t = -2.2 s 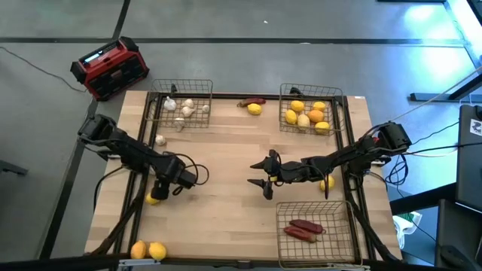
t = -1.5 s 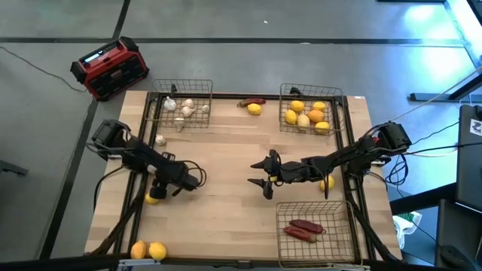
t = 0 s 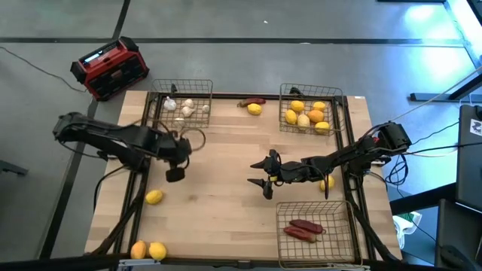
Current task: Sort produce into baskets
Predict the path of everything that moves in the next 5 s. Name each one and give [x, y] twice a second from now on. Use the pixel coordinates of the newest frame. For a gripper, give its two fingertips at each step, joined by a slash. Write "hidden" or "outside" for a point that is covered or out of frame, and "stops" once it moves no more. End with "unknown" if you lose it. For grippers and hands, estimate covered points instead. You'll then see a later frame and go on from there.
robot's left gripper: [185, 161]/[185, 161] [191, 129]/[191, 129] [188, 101]/[188, 101] [185, 93]/[185, 93] [185, 96]/[185, 96] [184, 96]/[184, 96] [181, 98]/[182, 99] [179, 93]/[186, 98] [190, 111]/[195, 116] [194, 138]/[197, 144] [178, 138]/[183, 144]

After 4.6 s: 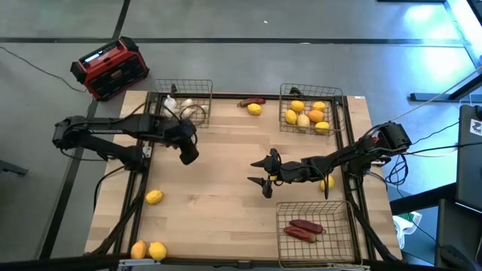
robot's left gripper: [192, 141]/[196, 147] [178, 138]/[183, 144] [172, 136]/[181, 146] [165, 139]/[174, 148] [160, 137]/[170, 145] [155, 136]/[166, 143] [157, 139]/[168, 146] [164, 145]/[174, 152] [166, 144]/[177, 151] [162, 138]/[174, 143] [167, 141]/[179, 145]

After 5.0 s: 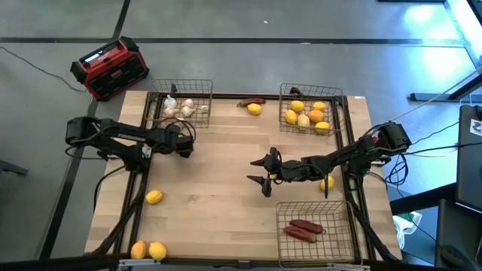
robot's left gripper: [167, 141]/[179, 145] [170, 141]/[178, 145] [190, 148]/[194, 152] [204, 162]/[206, 168] [204, 159]/[206, 169] [204, 155]/[209, 164] [204, 157]/[209, 165] [200, 159]/[204, 165] [203, 162]/[204, 163] [208, 157]/[209, 158] [199, 123]/[200, 125]

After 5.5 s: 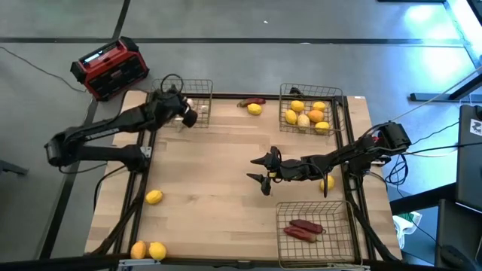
robot's left gripper: [185, 98]/[187, 100] [183, 98]/[185, 99] [182, 98]/[184, 100] [183, 100]/[189, 104] [204, 122]/[206, 128] [217, 141]/[218, 152] [217, 174]/[213, 189] [187, 188]/[188, 202] [163, 188]/[168, 200] [154, 191]/[158, 203] [151, 192]/[154, 201]

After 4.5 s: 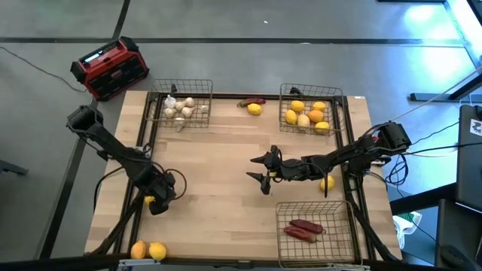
yellow lemon: [152, 197] [150, 198] [176, 195] [212, 188] [230, 177] [245, 168] [246, 169] [245, 168] [246, 167] [249, 161] [271, 135]
robot's left gripper: [154, 191]/[158, 203] [151, 192]/[154, 201] [171, 192]/[174, 200] [214, 180]/[216, 189] [235, 161]/[237, 172] [246, 164]/[248, 174] [246, 163]/[248, 173] [246, 163]/[248, 173] [246, 162]/[248, 173] [235, 159]/[238, 174] [230, 163]/[233, 177]
robot's right gripper: [247, 172]/[250, 161] [247, 172]/[251, 160] [246, 173]/[250, 161] [245, 178]/[247, 166] [243, 178]/[244, 166] [241, 175]/[243, 162] [241, 177]/[242, 163] [241, 176]/[242, 168] [241, 176]/[242, 167] [243, 175]/[243, 165] [265, 142]/[269, 134]

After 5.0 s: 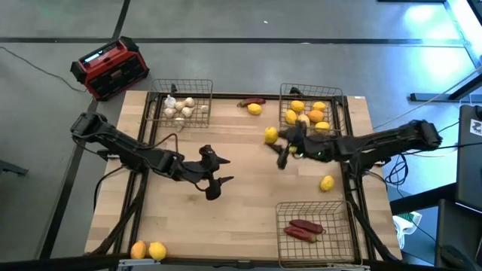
yellow lemon: [271, 135] [303, 111] [314, 106] [313, 102] [313, 102] [313, 103] [307, 106] stops
robot's right gripper: [265, 142]/[269, 134] [298, 118]/[305, 113] [307, 116]/[314, 114] [308, 110]/[316, 109] [309, 112]/[316, 110] [309, 112]/[317, 110] [308, 111]/[320, 108] [311, 111]/[322, 105] [313, 142]/[321, 132] [314, 166]/[323, 158] [318, 181]/[331, 175]

